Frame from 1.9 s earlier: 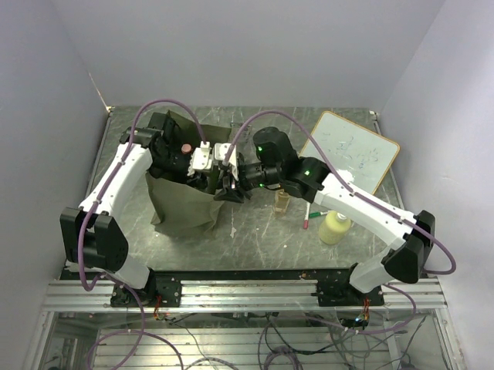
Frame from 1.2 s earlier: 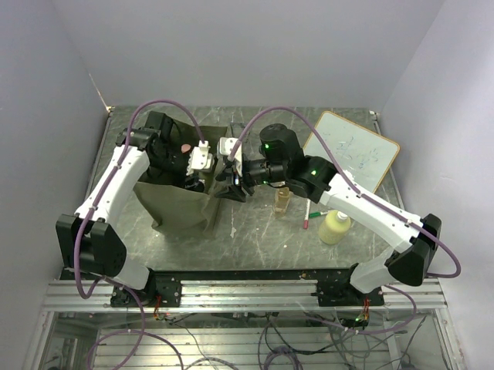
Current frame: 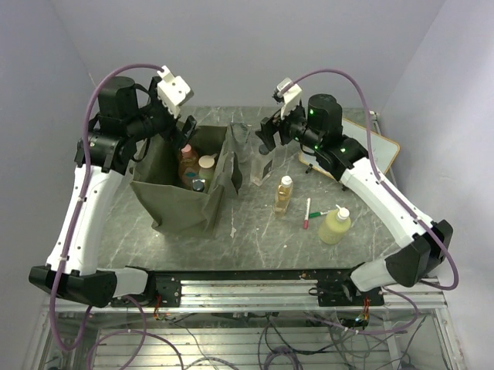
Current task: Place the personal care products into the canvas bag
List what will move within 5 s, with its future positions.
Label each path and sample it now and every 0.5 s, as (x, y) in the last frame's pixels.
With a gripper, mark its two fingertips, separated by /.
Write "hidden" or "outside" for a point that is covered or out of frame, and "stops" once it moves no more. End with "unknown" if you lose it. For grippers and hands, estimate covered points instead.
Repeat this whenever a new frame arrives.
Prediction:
clear square bottle with dark cap: (262, 166) (262, 166) (262, 166) (262, 166) (262, 166) (262, 166) (262, 165) (264, 151) (257, 104) (214, 122) (184, 146)
robot's left gripper: (181, 104)/(201, 128) (173, 96)/(196, 119) (165, 100)/(188, 123) (162, 99)/(185, 122) (162, 101)/(185, 123) (157, 106)/(181, 127) (145, 110)/(171, 128) (126, 125)/(156, 138) (122, 143)/(150, 150) (127, 150)/(150, 155) (140, 159)/(143, 159)
robot's right gripper: (256, 131)/(276, 114) (260, 151)/(279, 131) (255, 160)/(271, 140) (258, 162)/(274, 144) (256, 165)/(271, 150) (255, 164)/(269, 151) (256, 163)/(269, 151) (260, 146)/(273, 131) (251, 101)/(267, 80) (203, 125)/(213, 97) (174, 150)/(180, 123)

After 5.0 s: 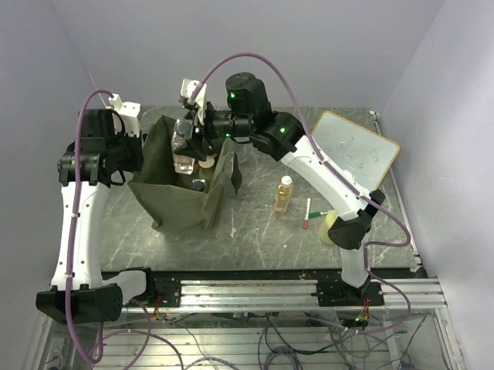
clear square bottle with dark cap: (184, 146) (173, 162) (175, 175) (182, 176) (183, 177) (184, 177) (187, 175) hidden hidden hidden hidden
robot's left gripper: (140, 159)/(143, 159) (142, 163)/(142, 163) (144, 165)/(144, 165) (145, 165)/(145, 165) (148, 165)/(148, 165) (154, 169)/(154, 169) (152, 161)/(160, 166) (155, 159)/(167, 174) (164, 189)/(167, 197) (170, 212)/(170, 212) (172, 217)/(172, 217)
robot's right gripper: (174, 150)/(180, 124) (164, 167)/(167, 143) (169, 183)/(172, 162) (179, 184)/(182, 164) (178, 182)/(182, 163) (181, 186)/(184, 166) (184, 186)/(186, 166) (184, 183)/(187, 163) (184, 182)/(187, 163) (183, 183)/(186, 164) (178, 186)/(182, 167)

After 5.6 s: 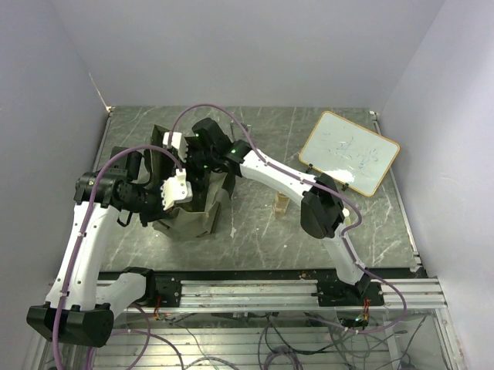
robot's left gripper: (172, 216)/(172, 216) (172, 215)/(172, 215) (171, 215)/(171, 215) (171, 216)/(171, 216) (170, 216)/(170, 216) (171, 215)/(171, 215) (171, 215)/(171, 215) (171, 214)/(171, 214) (171, 213)/(171, 213) (171, 211)/(171, 211) (171, 202)/(171, 202)
robot's right gripper: (175, 188)/(179, 168) (171, 191)/(176, 172) (171, 189)/(178, 170) (170, 195)/(177, 175) (171, 195)/(178, 175) (172, 192)/(178, 173) (175, 188)/(182, 168) (175, 187)/(183, 166) (172, 186)/(181, 162) (169, 176)/(179, 151) (179, 154)/(191, 127)

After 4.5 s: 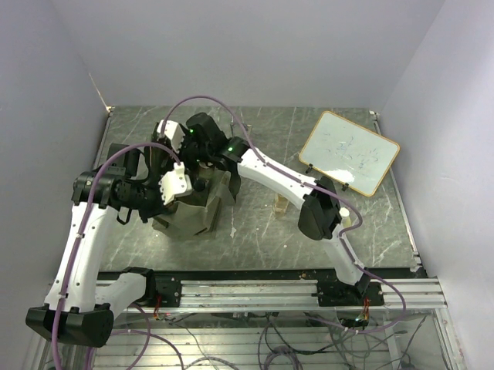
robot's left gripper: (171, 211)/(171, 211) (171, 203)/(171, 203) (170, 196)/(171, 199) (167, 167)/(178, 192) (169, 128)/(185, 147) (171, 117)/(187, 136) (178, 119)/(192, 139) (177, 122)/(192, 142) stops
robot's right gripper: (169, 176)/(179, 151) (178, 155)/(191, 128) (221, 127)/(239, 101) (273, 133)/(296, 114) (273, 139)/(292, 120) (270, 153)/(284, 131) (282, 185)/(290, 161) (283, 185)/(288, 171) (284, 187)/(287, 179) (283, 185)/(287, 178) (273, 192)/(286, 176)

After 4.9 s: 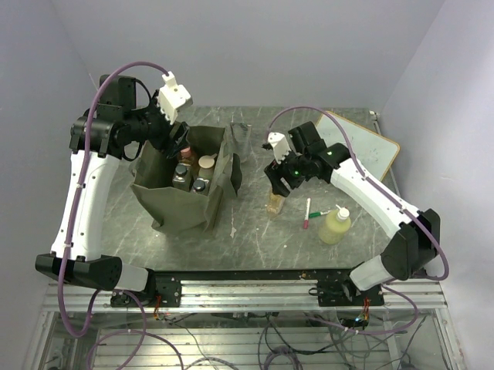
amber bottle with white cap: (277, 198) (277, 198) (276, 197) (277, 197) (279, 197) (281, 198) (278, 183) (268, 148) (235, 135) (206, 151) (194, 171)
robot's left gripper: (177, 124)/(191, 144) (175, 126)/(189, 146) (172, 126)/(186, 147) (170, 128)/(185, 150) (170, 131)/(184, 152) (169, 133)/(183, 154) (167, 148)/(179, 173) (161, 169)/(170, 196) (165, 185)/(168, 198) (168, 198)/(168, 198) (169, 197)/(169, 197)
robot's right gripper: (274, 191)/(286, 178) (281, 199)/(282, 172) (283, 203)/(273, 178) (281, 200)/(274, 185) (276, 203)/(277, 184) (279, 201)/(280, 186) (276, 194)/(279, 181) (268, 147)/(276, 132) (225, 129)/(232, 111) (190, 146)/(196, 130) (176, 169)/(182, 156)

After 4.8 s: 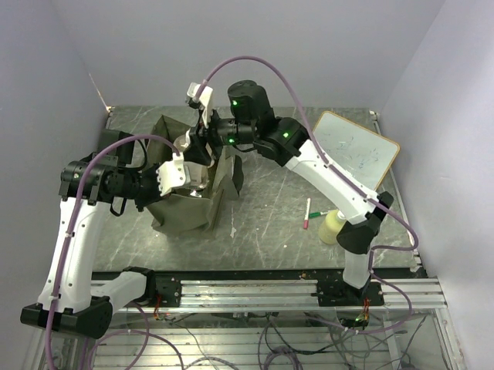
amber bottle with white cap: (194, 162) (193, 183) hidden hidden hidden hidden hidden hidden (188, 203) (188, 203) hidden
robot's right gripper: (180, 156)/(186, 141) (178, 192)/(183, 180) (180, 201)/(185, 188) (183, 210)/(187, 197) (189, 214)/(192, 201) (193, 215)/(195, 202) (193, 217)/(195, 204) (192, 217)/(194, 197) (190, 212)/(192, 190) (186, 196)/(190, 175) (188, 167)/(194, 147)

